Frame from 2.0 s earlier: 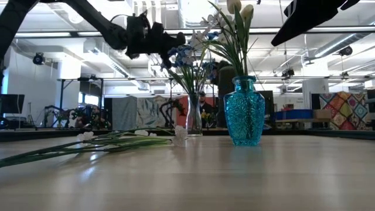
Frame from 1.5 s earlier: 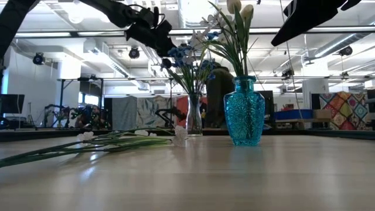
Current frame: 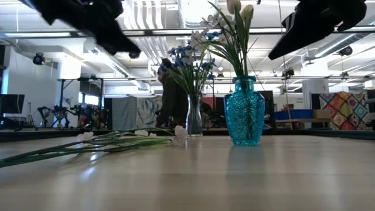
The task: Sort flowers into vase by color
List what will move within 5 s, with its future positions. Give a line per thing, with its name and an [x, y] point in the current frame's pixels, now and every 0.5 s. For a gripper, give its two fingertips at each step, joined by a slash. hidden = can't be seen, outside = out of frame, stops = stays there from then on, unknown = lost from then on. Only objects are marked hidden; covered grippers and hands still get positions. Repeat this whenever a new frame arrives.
white flower bunch with long green stems: [108, 144] [108, 144] [108, 144] [108, 144] [109, 112] [111, 57] [82, 25] [125, 9] [173, 9] [192, 9] [196, 9]
robot's left gripper: [140, 51]/[140, 51] [90, 73]/[90, 73] [95, 98]/[95, 92] [96, 132]/[101, 128] [94, 141]/[95, 141] [93, 59]/[93, 59] outside outside outside outside outside
robot's right gripper: [272, 58]/[272, 58] [272, 57]/[271, 57] [270, 54]/[270, 54] [272, 54]/[272, 54] [273, 54]/[273, 54] [265, 48]/[264, 48] [269, 19]/[264, 25] outside/[237, 3] outside outside outside

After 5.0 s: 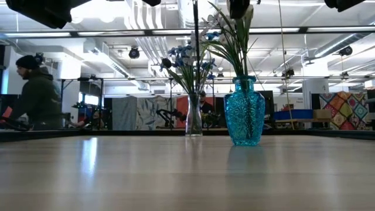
white flower bunch with long green stems: [196, 9] [230, 9] [237, 19] [237, 19] [237, 21] [237, 25] [237, 29] [236, 36] [236, 39] stops
robot's left gripper: outside outside outside outside outside outside outside outside outside [134, 27]/[132, 26] [133, 53]/[133, 53]
robot's right gripper: outside outside [229, 4]/[229, 4] outside [232, 14]/[232, 14] [232, 23]/[234, 25] [232, 27]/[237, 31] [240, 33]/[244, 37] [256, 31]/[258, 33] [284, 53]/[283, 53] [276, 51]/[276, 51]

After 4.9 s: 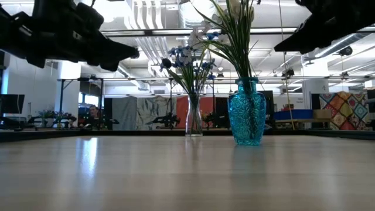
robot's left gripper: [135, 51]/[135, 51] [117, 60]/[117, 60] [116, 58]/[116, 58] [110, 68]/[110, 68] [103, 68]/[103, 68] [103, 68]/[103, 68] [103, 70]/[103, 70] [104, 71]/[104, 71] stops
robot's right gripper: [276, 48]/[276, 48] [274, 60]/[274, 60] [278, 64]/[278, 64] [282, 64]/[282, 64] [286, 68]/[286, 68] [286, 72]/[286, 72] stops

